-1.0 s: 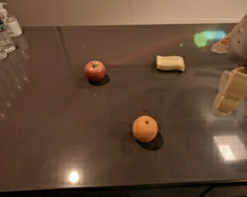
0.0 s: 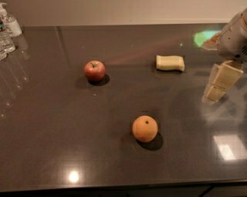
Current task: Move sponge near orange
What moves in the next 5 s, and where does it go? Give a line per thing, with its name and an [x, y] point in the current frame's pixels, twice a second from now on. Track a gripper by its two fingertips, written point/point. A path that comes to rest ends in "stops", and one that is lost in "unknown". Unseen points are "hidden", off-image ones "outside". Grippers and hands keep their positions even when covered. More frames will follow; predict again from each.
yellow sponge: [170, 63] [170, 63] [170, 63] [170, 63] [170, 63] [170, 63] [168, 64] [165, 64] [166, 62] [164, 67] [160, 78]
robot gripper: [207, 102]/[203, 46] [195, 89]/[197, 42] [185, 80]/[193, 40] [179, 75]/[190, 41] [175, 77]/[188, 47] [172, 79]/[186, 51] [170, 77]/[179, 59] [170, 73]/[173, 65] [172, 71]/[174, 64] [172, 76]/[173, 69] [169, 87]/[171, 79]

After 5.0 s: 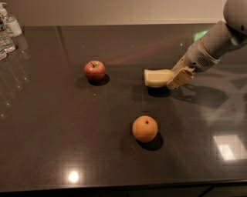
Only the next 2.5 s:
yellow sponge: [160, 78] [156, 90] [154, 98] [152, 103] [152, 106] [151, 108]
robot gripper: [169, 87]/[171, 79] [167, 99]/[168, 89] [166, 107]/[165, 96] [165, 113]/[164, 98] [167, 120]/[164, 90] [169, 127]/[165, 83]

